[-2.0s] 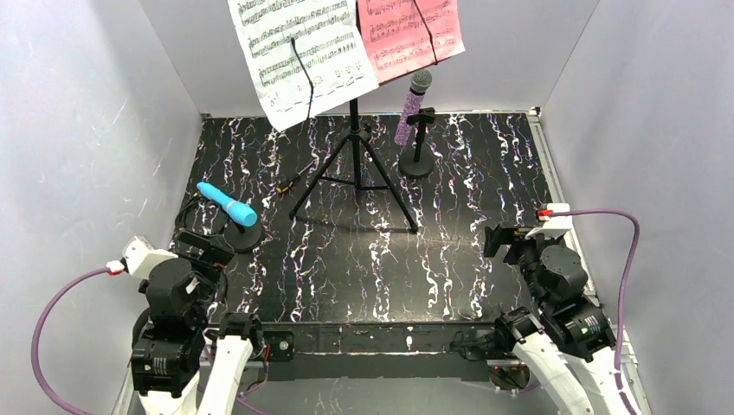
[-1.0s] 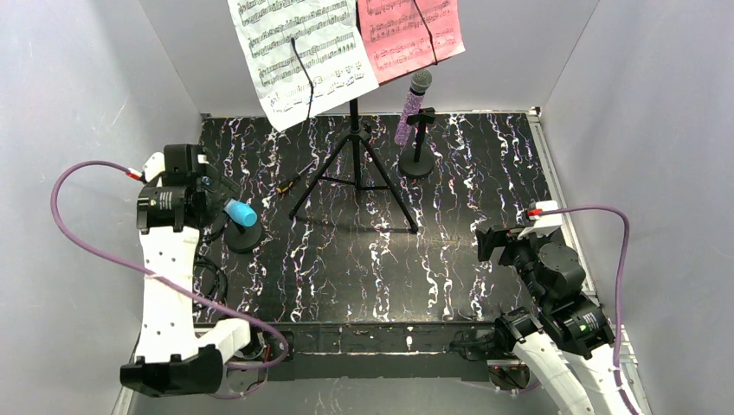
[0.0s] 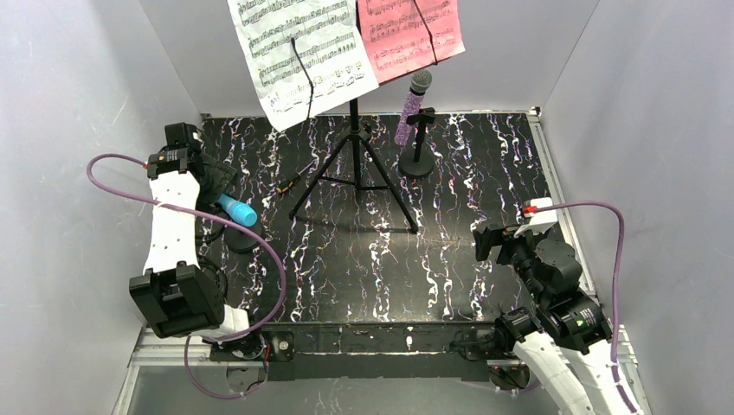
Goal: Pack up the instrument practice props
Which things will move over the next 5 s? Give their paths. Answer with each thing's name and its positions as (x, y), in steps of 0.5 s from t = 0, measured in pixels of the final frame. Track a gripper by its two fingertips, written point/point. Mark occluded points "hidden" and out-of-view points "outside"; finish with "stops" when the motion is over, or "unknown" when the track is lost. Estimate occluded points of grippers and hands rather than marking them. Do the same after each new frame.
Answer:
blue microphone: (229, 205) (228, 211) (256, 229) (295, 241) (348, 232) (387, 221) stops
black round-base microphone stand: (239, 228) (235, 235) (269, 242) (315, 261) (362, 257) (401, 245) stops
robot's left gripper: (220, 210)/(233, 186) (219, 212)/(229, 200) (253, 219)/(267, 212) (299, 235)/(312, 236) (352, 230)/(362, 237) (397, 214)/(406, 223) (401, 220)/(409, 230) (384, 206)/(401, 227) (354, 215)/(372, 240) (359, 207)/(374, 239) (369, 206)/(383, 238)
robot's right gripper: (475, 229)/(510, 224) (474, 229)/(509, 224) (459, 222)/(493, 214) (430, 214)/(456, 198) (418, 224)/(441, 205) (416, 232)/(437, 211) (411, 241)/(430, 220) (402, 251)/(419, 228) (393, 244)/(412, 223) (392, 230)/(408, 216) (392, 226)/(399, 220)

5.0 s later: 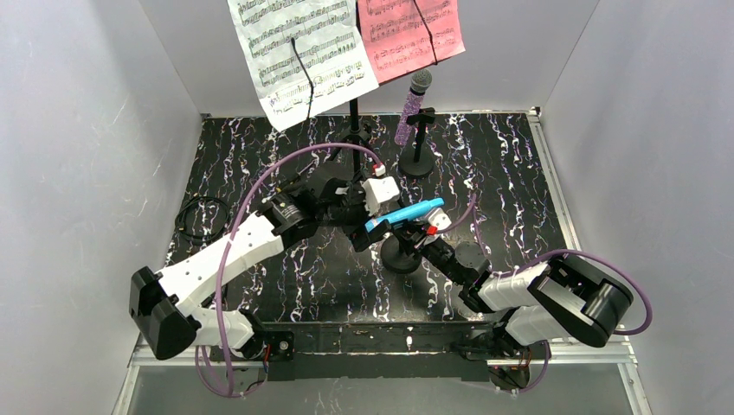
blue microphone: (392, 222) (392, 220) (392, 220) (390, 222) (386, 228) (379, 232) (367, 236) (344, 240) (322, 244) (331, 238) (345, 226)
black round-base microphone stand: (400, 245) (400, 245) (400, 245) (400, 247) (401, 254) (403, 256) (403, 255) (409, 249) (417, 242) stops
robot's left gripper: (369, 206)/(383, 239) (373, 202)/(386, 234) (370, 210)/(382, 240) (371, 224)/(377, 238) (366, 230)/(372, 244) (359, 235)/(367, 248) (349, 238)/(357, 251) (310, 251)/(319, 264) (304, 248)/(313, 261) (313, 239)/(319, 255) (326, 224)/(330, 241)
robot's right gripper: (392, 226)/(398, 220) (391, 226)/(397, 220) (390, 226)/(397, 220) (392, 227)/(398, 220) (390, 232)/(396, 226) (391, 233)/(397, 227) (392, 230)/(399, 224) (412, 218)/(420, 215) (412, 225)/(428, 216) (417, 230)/(442, 210) (402, 243)/(414, 207)

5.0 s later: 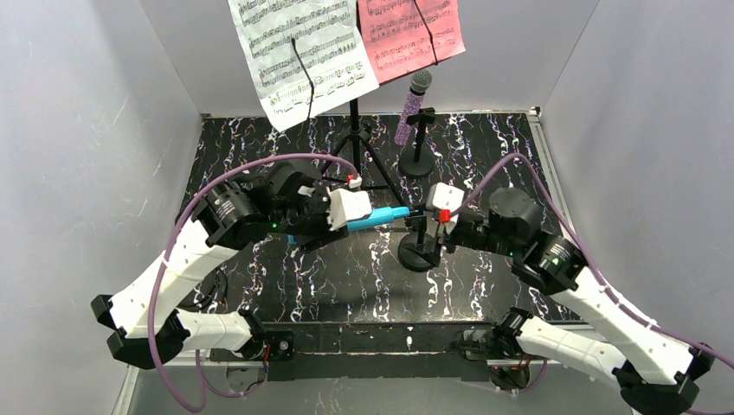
blue microphone: (346, 225) (367, 226) (371, 230) (388, 211) (429, 171) (470, 164) (501, 165) stops
robot's left gripper: (328, 223)/(332, 241) (347, 221)/(349, 239) (350, 226)/(351, 244) (329, 192)/(342, 232) (309, 218)/(334, 252) (295, 223)/(329, 245) (282, 220)/(318, 236) (291, 217)/(324, 235) stops
robot's right gripper: (400, 244)/(411, 207) (389, 247)/(391, 211) (387, 242)/(387, 227) (403, 232)/(405, 217) (452, 199)/(464, 189) (474, 196)/(487, 191) (499, 183)/(511, 182) (497, 187)/(507, 187) (498, 182)/(508, 182) (497, 183)/(512, 183) (493, 183)/(515, 183)

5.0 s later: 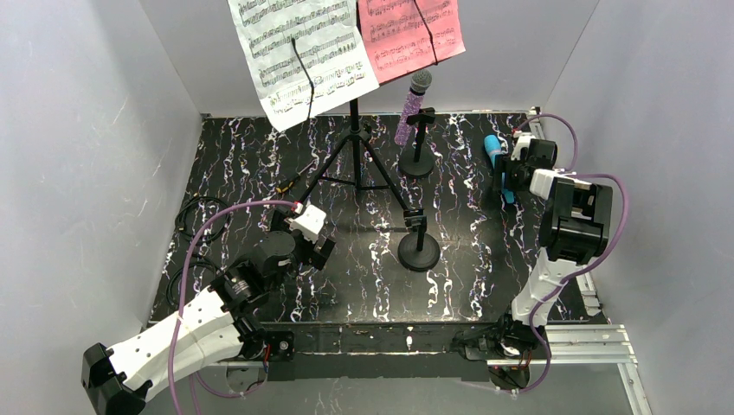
black round-base microphone stand: (417, 242) (417, 242) (417, 242) (417, 242) (418, 243) (433, 232) (474, 189) (516, 152) (526, 141) stops
robot's right gripper: (493, 184)/(515, 184) (492, 171)/(518, 170) (443, 206)/(461, 193) (415, 240)/(426, 222) (406, 231)/(411, 222) (416, 227)/(421, 221) (476, 160)/(484, 157) (520, 131)/(529, 131) (533, 120)/(542, 121) (529, 120)/(541, 122) (532, 106)/(564, 110)

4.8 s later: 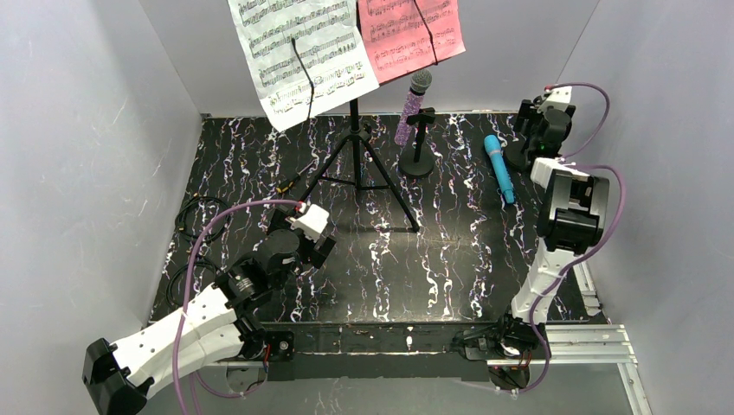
purple glitter microphone: (412, 107) (412, 107) (412, 107) (412, 107) (412, 107) (412, 107) (421, 113) (436, 129) (423, 157) (368, 204) (347, 222)
black round-base microphone stand: (419, 149) (419, 149) (419, 149) (419, 149) (419, 149) (419, 149) (426, 158) (442, 181) (433, 204) (392, 246) (369, 257)
robot's left gripper: (292, 218)/(324, 237) (293, 218)/(325, 237) (295, 218)/(327, 237) (295, 218)/(328, 237) (295, 218)/(327, 236) (294, 218)/(327, 236) (294, 217)/(327, 236) (298, 219)/(330, 239) (310, 212)/(340, 236) (310, 220)/(340, 243) (308, 220)/(338, 241)
robot's right gripper: (526, 113)/(555, 117) (532, 93)/(569, 93) (460, 115)/(490, 103) (419, 131)/(442, 122) (417, 134)/(434, 129) (414, 124)/(428, 121) (422, 127)/(430, 126) (445, 146)/(454, 145) (427, 172)/(436, 168) (376, 219)/(383, 213) (353, 231)/(361, 225)

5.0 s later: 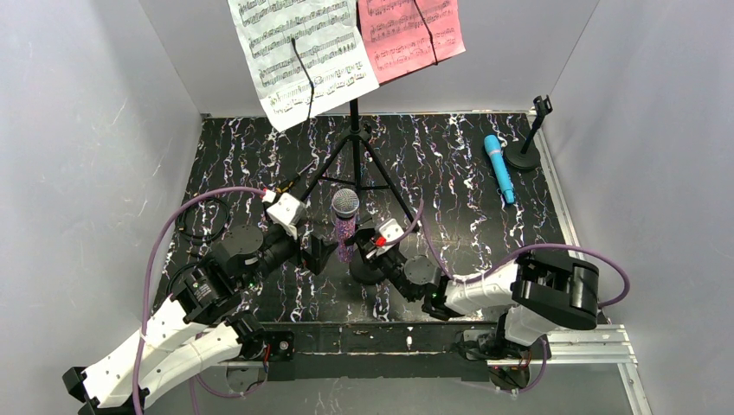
robot's left gripper: (307, 220)/(338, 241) (312, 220)/(342, 241) (315, 223)/(344, 247) (326, 223)/(353, 248) (335, 216)/(362, 242) (344, 212)/(369, 238) (354, 204)/(378, 231) (362, 212)/(372, 225) (362, 213)/(372, 225) (359, 215)/(368, 227) (354, 217)/(363, 229)
robot's right gripper: (353, 231)/(361, 226) (351, 241)/(374, 223) (385, 239)/(404, 209) (384, 239)/(384, 206) (379, 245)/(373, 216) (374, 246)/(368, 223) (371, 244)/(366, 224) (368, 242)/(364, 227) stops

